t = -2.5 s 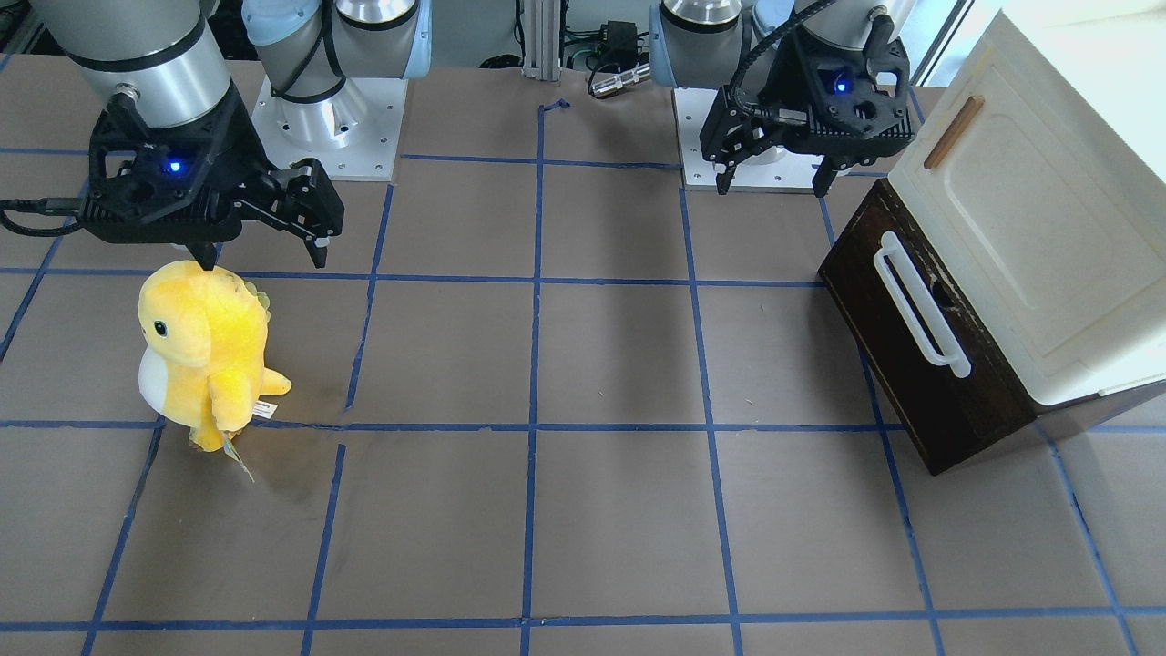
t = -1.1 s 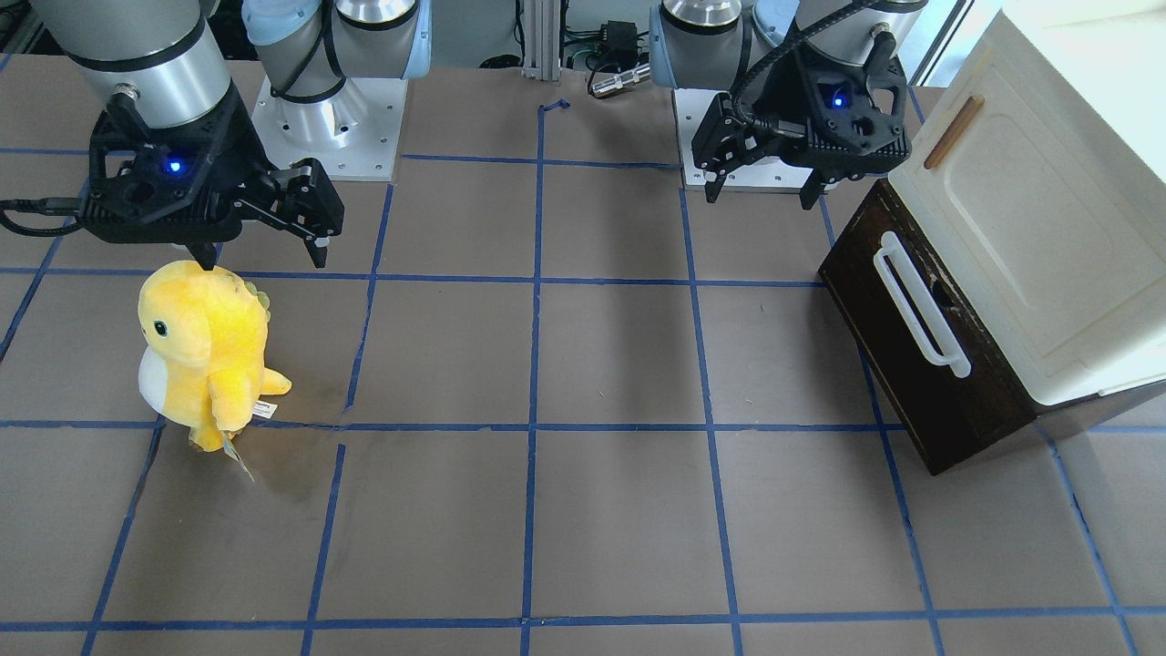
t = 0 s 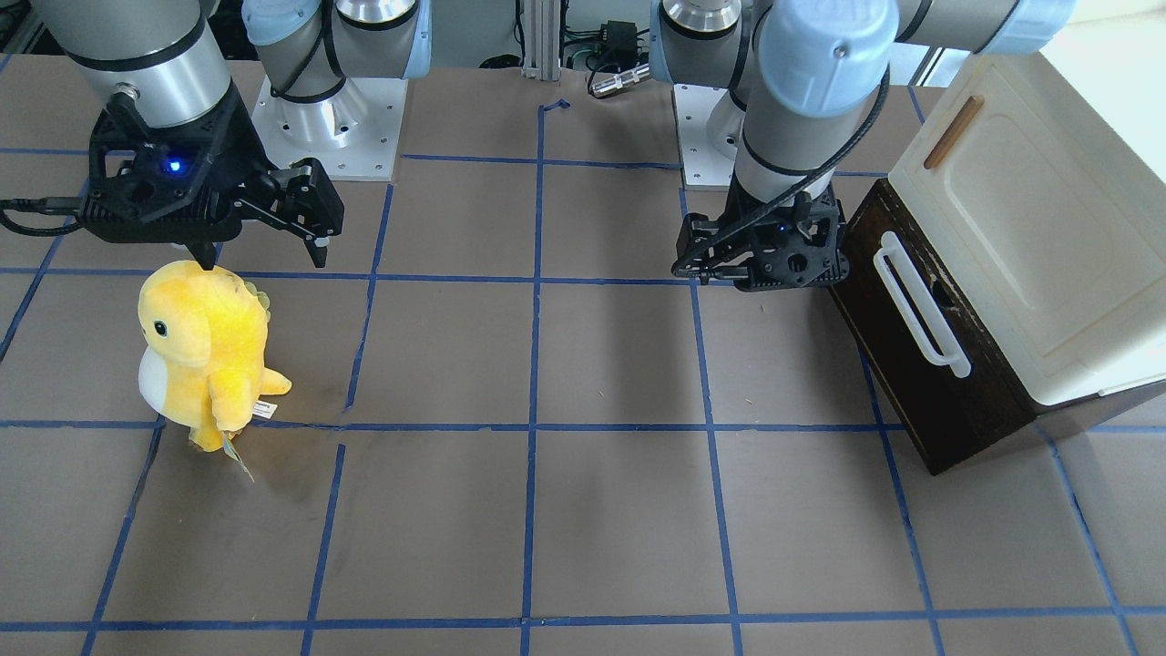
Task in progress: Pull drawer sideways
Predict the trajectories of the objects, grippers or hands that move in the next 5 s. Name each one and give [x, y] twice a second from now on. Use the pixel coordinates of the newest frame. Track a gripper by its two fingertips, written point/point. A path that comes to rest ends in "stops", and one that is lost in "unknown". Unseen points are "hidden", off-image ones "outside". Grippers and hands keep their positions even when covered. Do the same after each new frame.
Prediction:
dark brown drawer with white handle: [1011, 312] [1011, 312] [1011, 312] [1011, 312] [1011, 312] [1011, 312] [1010, 312] [1006, 312] [996, 315] [987, 317] [979, 319]
robot's left gripper: [804, 280]/[727, 292] [853, 291]/[783, 306] [890, 292]/[828, 310] [910, 304]/[854, 322] [932, 309]/[876, 324] [935, 303]/[895, 312] [921, 307]/[907, 310] [921, 308]/[906, 311] [913, 310]/[899, 314] [894, 314]/[881, 318] [884, 316]/[871, 319]

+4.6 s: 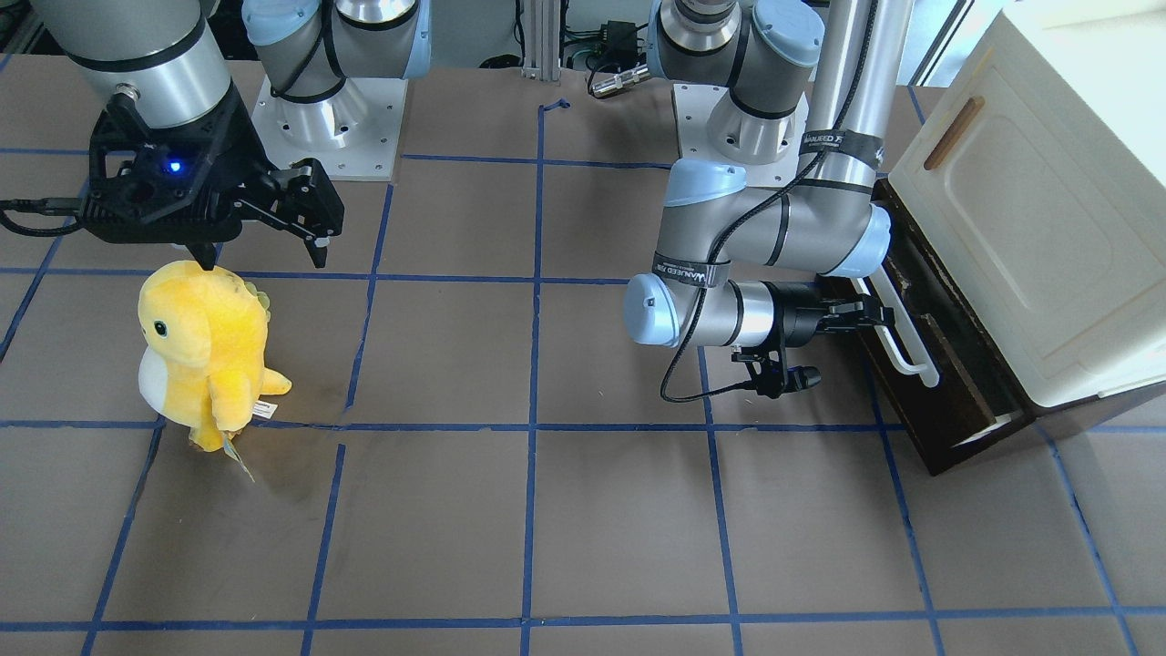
dark brown drawer with white handle: [986, 317] [978, 319] [971, 321] [964, 322] [955, 324] [946, 326] [939, 328] [933, 329] stops
robot's left gripper: [893, 315]/[880, 318] [883, 316]/[870, 320] [875, 317]/[862, 321] [868, 318]/[854, 321] [858, 319]/[846, 322] [848, 321]/[835, 324] [838, 324]/[826, 326] [833, 326]/[821, 329] [835, 320]/[794, 329] [778, 319]/[709, 320] [762, 283]/[679, 281]

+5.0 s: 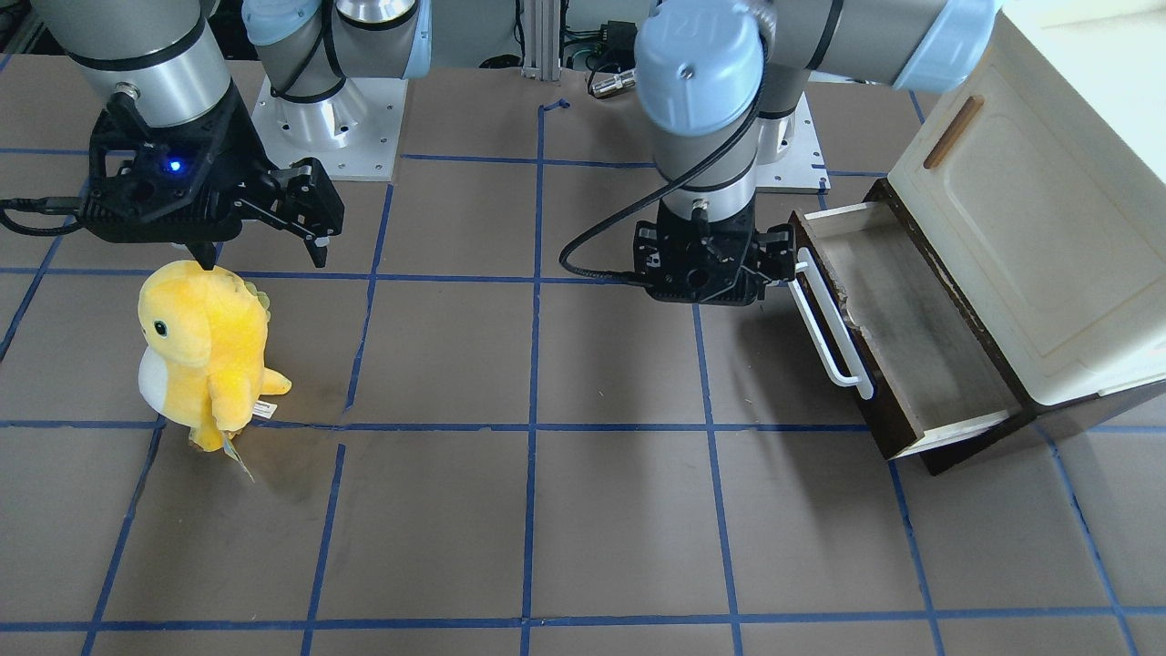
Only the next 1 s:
robot's left gripper: [761, 286]/[678, 283] [775, 205]/[689, 202] [779, 199]/[693, 197]

